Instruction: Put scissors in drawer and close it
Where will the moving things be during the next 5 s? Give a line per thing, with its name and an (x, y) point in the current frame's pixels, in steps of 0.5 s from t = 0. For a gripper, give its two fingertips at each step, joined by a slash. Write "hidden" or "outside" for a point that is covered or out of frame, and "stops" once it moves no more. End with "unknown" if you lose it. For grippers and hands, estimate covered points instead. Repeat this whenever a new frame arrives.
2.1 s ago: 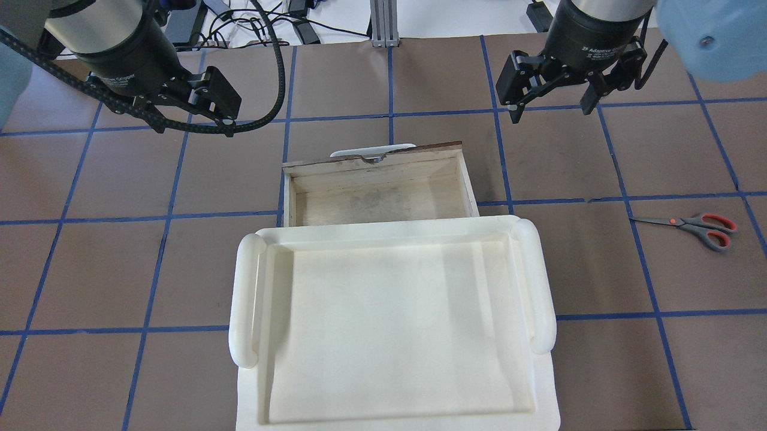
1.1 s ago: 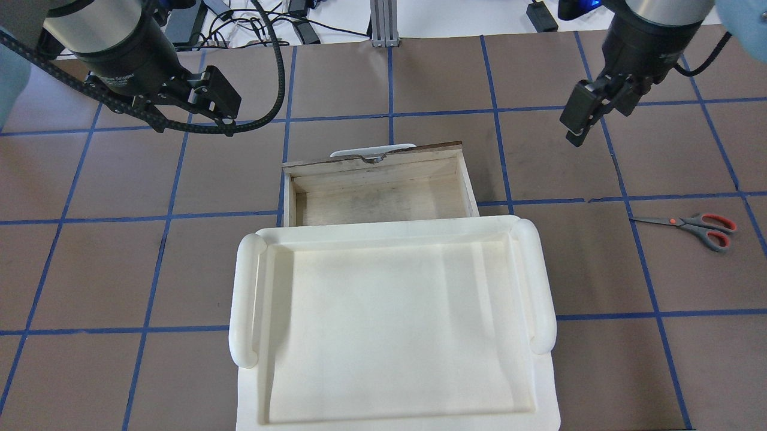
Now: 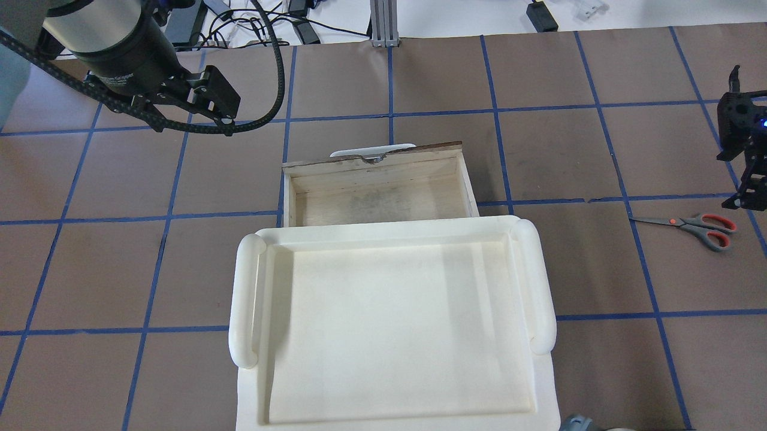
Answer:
scissors with grey and orange handles: (692, 229) (692, 229) (692, 229) (692, 229) (692, 229) (692, 228) (692, 225) (697, 204) (680, 155) (582, 124) (469, 127)
robot's right gripper: (728, 204)/(723, 160) (721, 221)/(714, 182) (698, 235)/(692, 197) (686, 239)/(680, 201) (685, 235)/(679, 208) (685, 232)/(682, 211) (684, 228)/(682, 216) (695, 211)/(693, 198) (678, 154)/(675, 140) (570, 121)/(570, 106) (458, 129)/(462, 114)

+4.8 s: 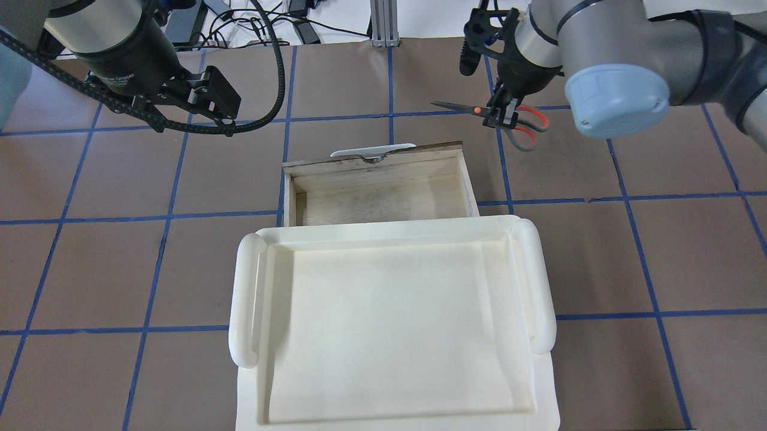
scissors with grey and orange handles: (496, 120) (416, 146) (385, 180) (377, 208) (379, 218) hidden hidden (393, 226) stops
robot's left gripper: (161, 125)/(225, 129) (161, 125)/(225, 128) (161, 125)/(225, 128) (161, 125)/(225, 129) (161, 126)/(225, 129) (161, 126)/(226, 129) (161, 126)/(226, 129) (168, 126)/(232, 130) (184, 118)/(246, 114) (267, 102)/(321, 92) (319, 83)/(369, 73)
robot's right gripper: (488, 124)/(491, 109) (406, 155)/(410, 141) (384, 186)/(385, 172) (379, 215)/(379, 201) (383, 227)/(383, 212) (384, 234)/(384, 220) (384, 244)/(385, 214) (382, 203)/(386, 156) (474, 141)/(494, 92) (528, 116)/(581, 86) (533, 115)/(599, 105)

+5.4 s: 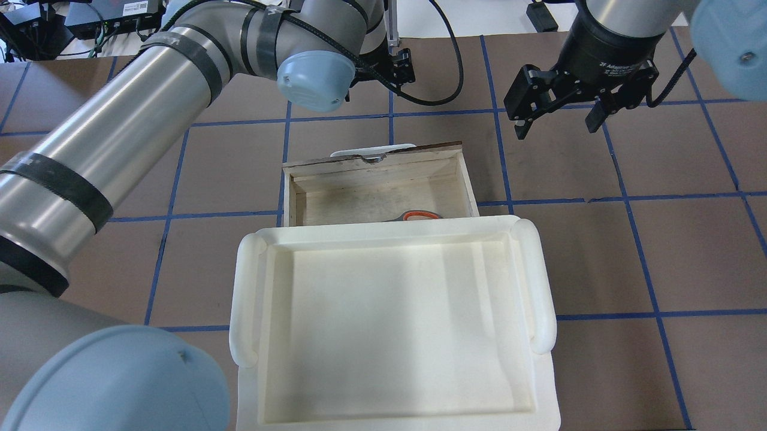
wooden drawer with white handle: (380, 199) (380, 199) (380, 199) (380, 199) (380, 199) (380, 199) (382, 205) (383, 211) (385, 220) (386, 231) (386, 245)
robot's left gripper: (346, 94)/(393, 89) (351, 121)/(396, 118) (342, 129)/(384, 126) (342, 150)/(383, 145) (346, 158)/(386, 151) (346, 161)/(387, 154) (355, 168)/(397, 159) (356, 169)/(398, 159) (361, 170)/(405, 161) (371, 176)/(417, 168) (371, 189)/(419, 190)

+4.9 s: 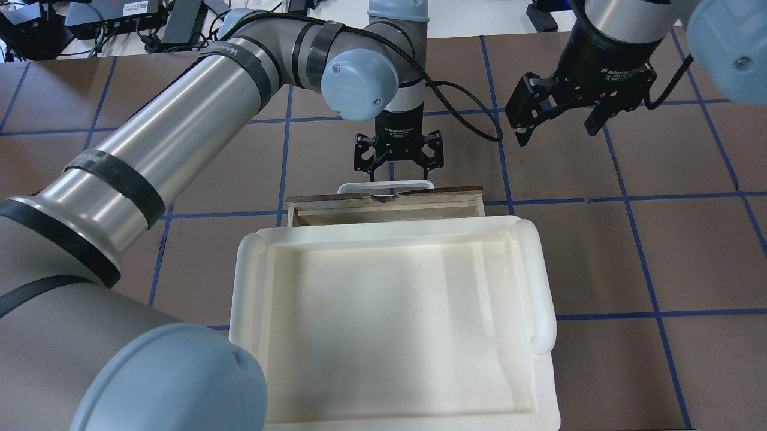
wooden drawer with white handle: (387, 238) (385, 260) hidden hidden hidden hidden hidden hidden hidden hidden hidden
robot's left gripper: (372, 185)/(420, 183) (368, 201)/(416, 204) (369, 219)/(419, 226) (367, 223)/(417, 230) (365, 223)/(415, 229) (368, 189)/(418, 192) (345, 139)/(403, 141) (300, 123)/(364, 122) (235, 113)/(301, 107) (183, 133)/(250, 128) (174, 121)/(239, 115)

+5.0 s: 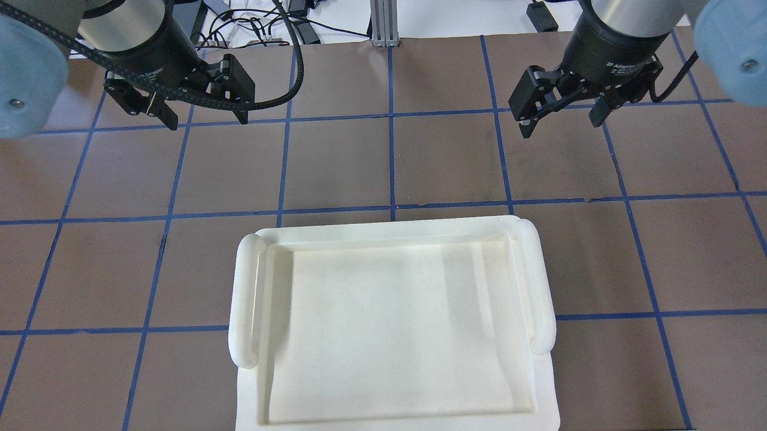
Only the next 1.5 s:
robot's left gripper: (174, 122)/(239, 116) (176, 92)/(241, 86) stops

